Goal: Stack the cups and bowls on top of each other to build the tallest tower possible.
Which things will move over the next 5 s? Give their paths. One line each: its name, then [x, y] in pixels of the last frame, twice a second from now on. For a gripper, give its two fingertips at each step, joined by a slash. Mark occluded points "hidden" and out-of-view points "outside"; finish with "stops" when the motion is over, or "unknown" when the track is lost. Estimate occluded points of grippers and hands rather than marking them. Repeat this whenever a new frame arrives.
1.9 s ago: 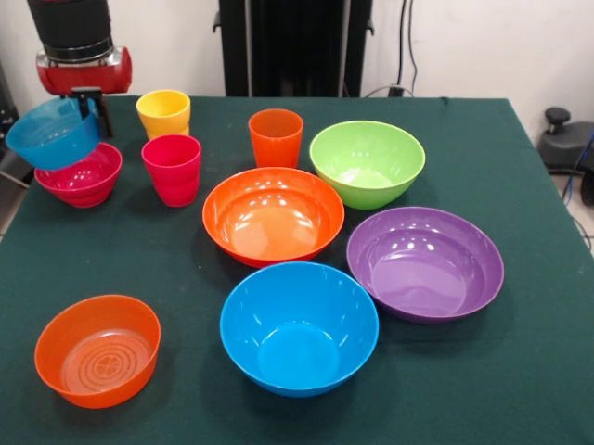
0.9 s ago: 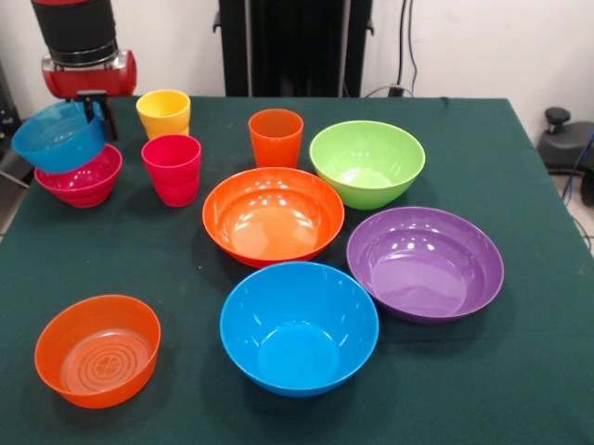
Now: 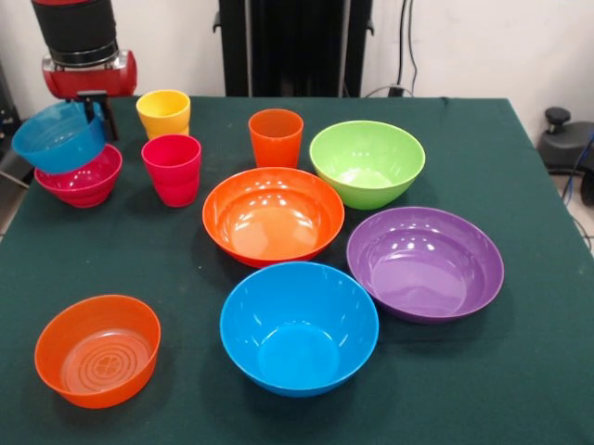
small translucent blue bowl: [59, 137] [60, 138] [60, 138] [69, 153] stops
gripper: [113, 144]/[113, 144] [113, 144]/[113, 144] [114, 144]/[113, 144] [129, 146]/[97, 148] [129, 146]/[97, 148] [113, 128]/[79, 130] [100, 81]/[65, 85] [65, 61]/[29, 66] outside outside [6, 217]/outside

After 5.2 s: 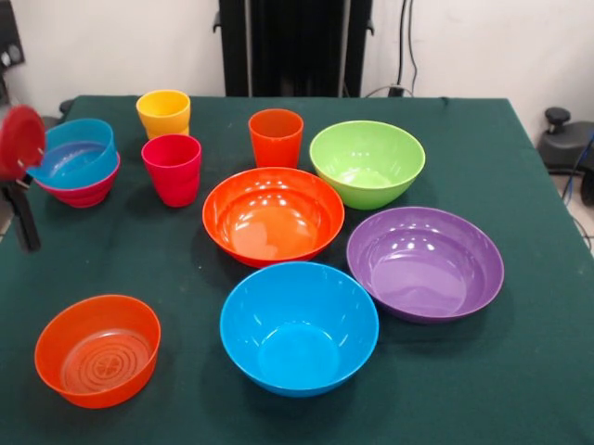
gripper: [26, 252]/outside [52, 300]/[10, 297] [41, 316]/[2, 311] [29, 321]/outside [27, 325]/outside [22, 330]/outside [4, 333]/outside outside [11, 334]/outside [10, 332]/outside outside

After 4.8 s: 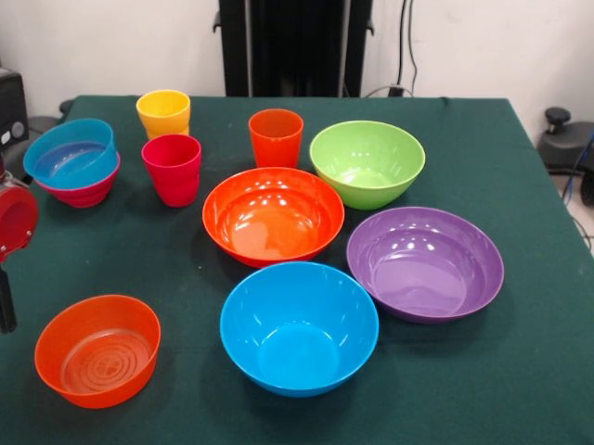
gripper: [0, 331]/outside outside [1, 326]/outside [11, 322]/outside [14, 303]/outside [58, 290]/[16, 282] [87, 285]/[46, 278] [111, 292]/[69, 286] [131, 302]/[92, 296] [137, 312]/[98, 306] [111, 317]/[73, 309]

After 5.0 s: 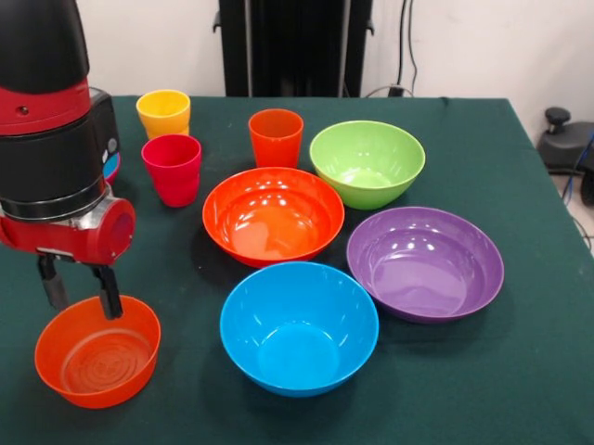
small translucent orange bowl: [97, 351] [97, 351] [97, 351] [97, 351] [97, 351] [97, 351] [95, 353] [78, 346] [70, 330] [66, 289] [54, 242]
gripper: [109, 317]/[71, 310] [98, 312]/[61, 304] [72, 313]/[35, 304] [60, 319]/[24, 310] [75, 335]/[40, 326] [90, 345]/[56, 337] [89, 350]/[55, 342] [54, 344]/[54, 344] [36, 331]/[36, 331] [24, 284]/[24, 284] [3, 229]/[3, 229]

